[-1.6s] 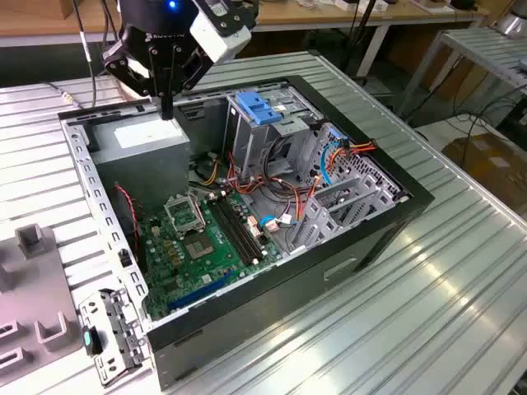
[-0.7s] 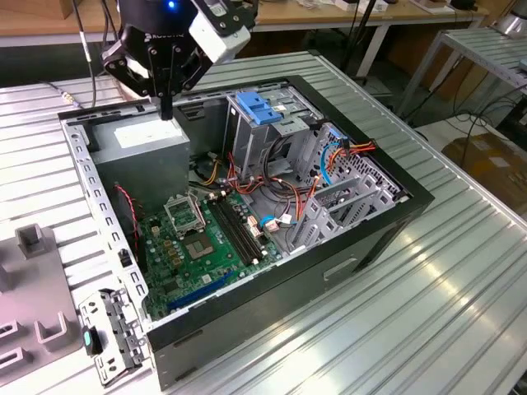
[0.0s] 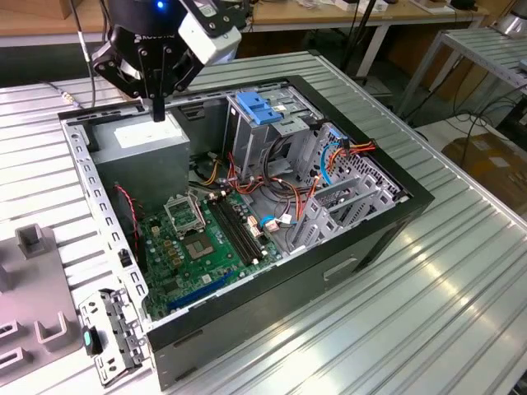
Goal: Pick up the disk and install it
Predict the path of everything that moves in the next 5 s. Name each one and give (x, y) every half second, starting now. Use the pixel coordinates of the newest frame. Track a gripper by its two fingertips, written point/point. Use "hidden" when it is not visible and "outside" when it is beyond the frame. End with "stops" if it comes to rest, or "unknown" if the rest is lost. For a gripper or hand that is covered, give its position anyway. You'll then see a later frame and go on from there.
gripper: (158, 118)/(157, 118) (153, 119)/(153, 119) (148, 120)/(148, 120) (144, 121)/(143, 121) (139, 122)/(139, 122) (134, 123)/(134, 123) (129, 124)/(128, 125) (123, 126)/(123, 126) (117, 127)/(116, 127) (108, 128)/(108, 128) (100, 127)/(99, 128)

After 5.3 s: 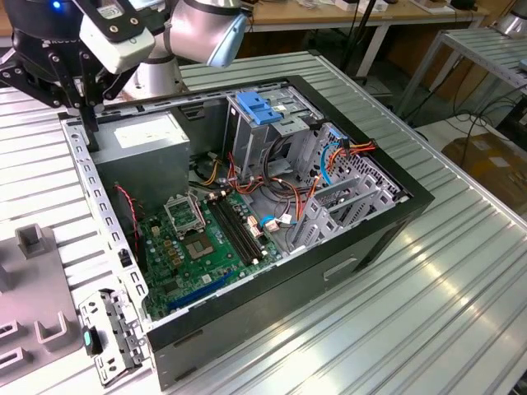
gripper: (92, 128)/(91, 128) (85, 129)/(84, 129) (84, 130)/(83, 130) (83, 130)/(83, 130) (80, 130)/(79, 130) (74, 131)/(73, 131) (66, 131)/(65, 132) (59, 132)/(58, 133) (54, 133)/(53, 133) (49, 134)/(48, 134) (44, 134)/(43, 135)

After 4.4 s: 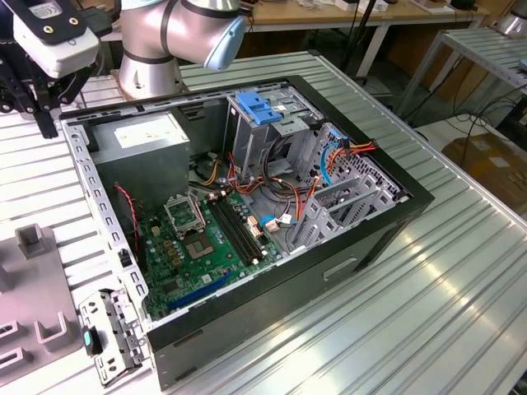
gripper: (50, 134)/(49, 134) (45, 134)/(44, 134) (40, 135)/(39, 135) (34, 136)/(34, 136) (26, 137)/(25, 137) (19, 138)/(18, 138) (12, 139)/(11, 139) (3, 140)/(2, 140) outside outside outside

